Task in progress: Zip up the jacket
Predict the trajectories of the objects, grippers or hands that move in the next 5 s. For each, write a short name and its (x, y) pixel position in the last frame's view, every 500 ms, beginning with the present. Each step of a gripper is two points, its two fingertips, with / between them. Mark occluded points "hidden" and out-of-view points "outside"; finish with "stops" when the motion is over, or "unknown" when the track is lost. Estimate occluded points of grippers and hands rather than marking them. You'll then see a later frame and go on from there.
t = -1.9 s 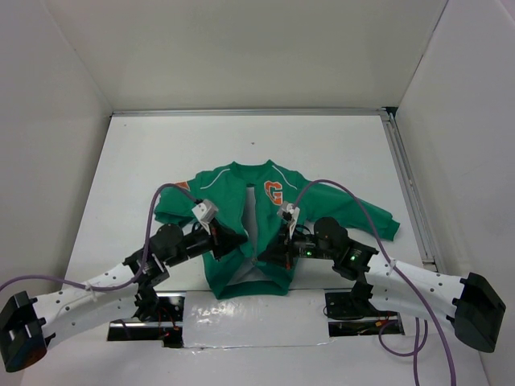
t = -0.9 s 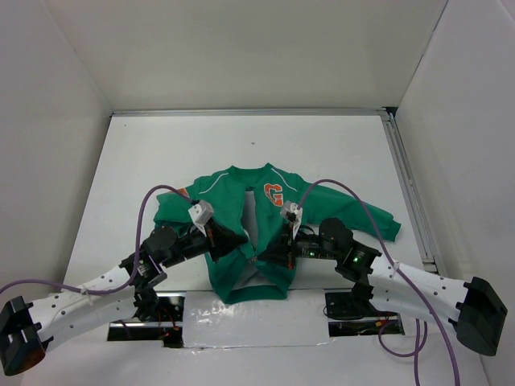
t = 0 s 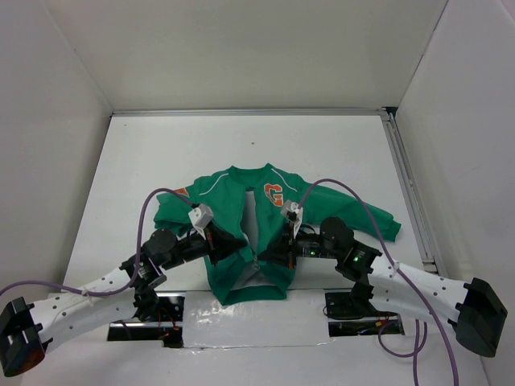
robot's left gripper: (246, 241)/(246, 241) (245, 240)/(245, 240) (247, 242)/(247, 242) (246, 239)/(249, 244) (245, 241)/(253, 251) (248, 247)/(252, 253) (252, 249)/(252, 250) (253, 251)/(253, 251) (254, 251)/(255, 251) (254, 248)/(255, 248) (247, 242)/(247, 242)
robot's right gripper: (258, 256)/(258, 256) (257, 255)/(257, 255) (256, 250)/(256, 250) (257, 248)/(257, 248) (257, 244)/(257, 244) (256, 244)/(256, 244) (255, 240)/(255, 240) (257, 239)/(257, 239) (258, 237)/(258, 237) (253, 233)/(261, 229) (258, 249)/(274, 239)

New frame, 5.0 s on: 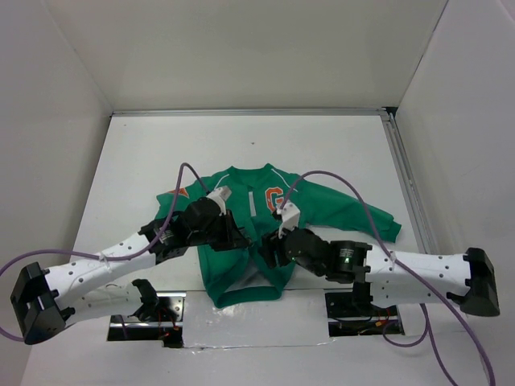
robot's right gripper: (258, 249)/(274, 239) (248, 253)/(262, 241) (244, 249)/(256, 239) (248, 246)/(251, 244) (254, 247)/(254, 247) (255, 243)/(255, 243) (251, 245)/(251, 245) (249, 253)/(257, 245) (246, 252)/(257, 241) stops

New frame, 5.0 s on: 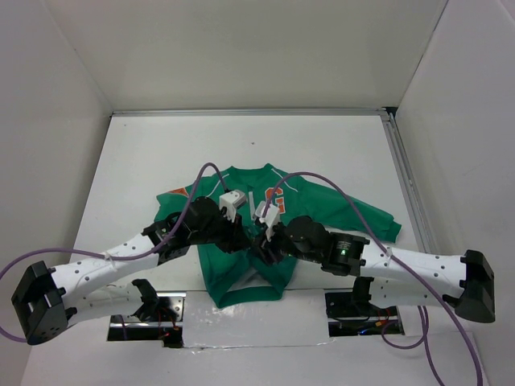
robot's right gripper: (248, 251)/(255, 237) (250, 250)/(256, 236) (252, 250)/(256, 241) (257, 246)/(264, 233) (246, 266)/(255, 240) (246, 269)/(253, 243) (246, 262)/(253, 240) (247, 264)/(253, 244) (247, 253)/(251, 245) (248, 249)/(249, 246) (249, 247)/(249, 247)

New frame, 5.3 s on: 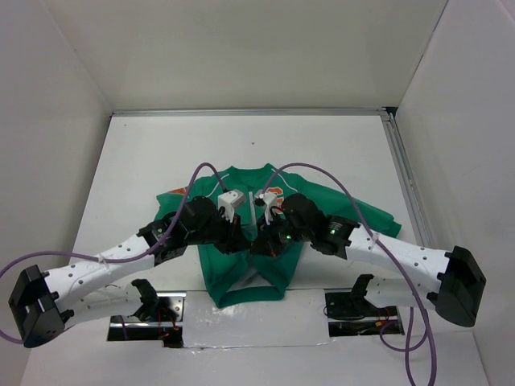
robot's left gripper: (250, 243)/(250, 244) (254, 240)/(255, 240) (255, 242)/(256, 243) (259, 243)/(259, 243) (234, 253)/(256, 265) (229, 241)/(251, 254) (239, 224)/(259, 242) (238, 224)/(256, 244) (243, 222)/(256, 238) (246, 217)/(258, 231) (251, 224)/(251, 224)
robot's right gripper: (250, 251)/(250, 251) (256, 242)/(256, 242) (259, 241)/(259, 241) (261, 236)/(261, 236) (261, 231)/(261, 231) (257, 238)/(257, 238) (256, 235)/(256, 235) (256, 232)/(256, 232) (256, 232)/(256, 232) (256, 228)/(256, 228) (258, 221)/(258, 221)

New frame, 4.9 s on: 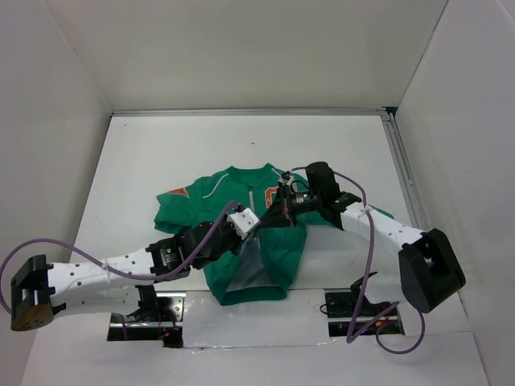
green jacket with orange G: (265, 224) (265, 224) (265, 224) (265, 224) (265, 224) (265, 224) (262, 214) (256, 192) stops
robot's left gripper: (253, 224)/(253, 224) (249, 227)/(249, 227) (247, 230)/(247, 230) (237, 222)/(251, 243) (245, 268)/(259, 275) (256, 264)/(276, 266) (230, 281)/(252, 272) (208, 226)/(226, 210) (209, 217)/(229, 205) (204, 235)/(227, 226) (226, 240)/(239, 226)
robot's right gripper: (257, 224)/(257, 224) (257, 220)/(257, 220) (254, 216)/(254, 216) (259, 217)/(259, 217) (260, 232)/(260, 232) (263, 227)/(263, 227) (269, 240)/(269, 240) (257, 234)/(257, 234) (233, 210)/(233, 210) (228, 208)/(228, 208) (233, 221)/(233, 221)

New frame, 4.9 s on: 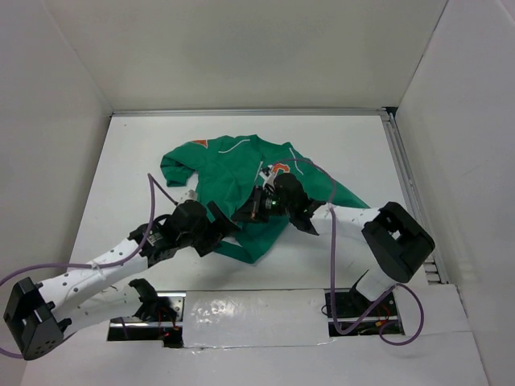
green jacket with orange G: (257, 193) (257, 193) (257, 195) (257, 195) (258, 195) (258, 195) (259, 196) (261, 200) (261, 199) (262, 204) (261, 206)
robot's left gripper: (221, 243)/(239, 229) (226, 226)/(241, 221) (213, 204)/(233, 215) (227, 197)/(240, 211) (236, 195)/(247, 209) (244, 199)/(244, 199) (244, 202)/(244, 202) (244, 206)/(244, 206) (240, 221)/(240, 221) (237, 259)/(247, 266) (209, 260)/(239, 262)
robot's right gripper: (231, 217)/(231, 217) (232, 204)/(232, 204) (243, 202)/(243, 202) (244, 198)/(244, 198) (245, 197)/(245, 197) (246, 194)/(246, 194) (249, 190)/(249, 190) (260, 180)/(260, 180) (268, 122)/(268, 122) (270, 114)/(291, 117) (304, 114)/(327, 121)

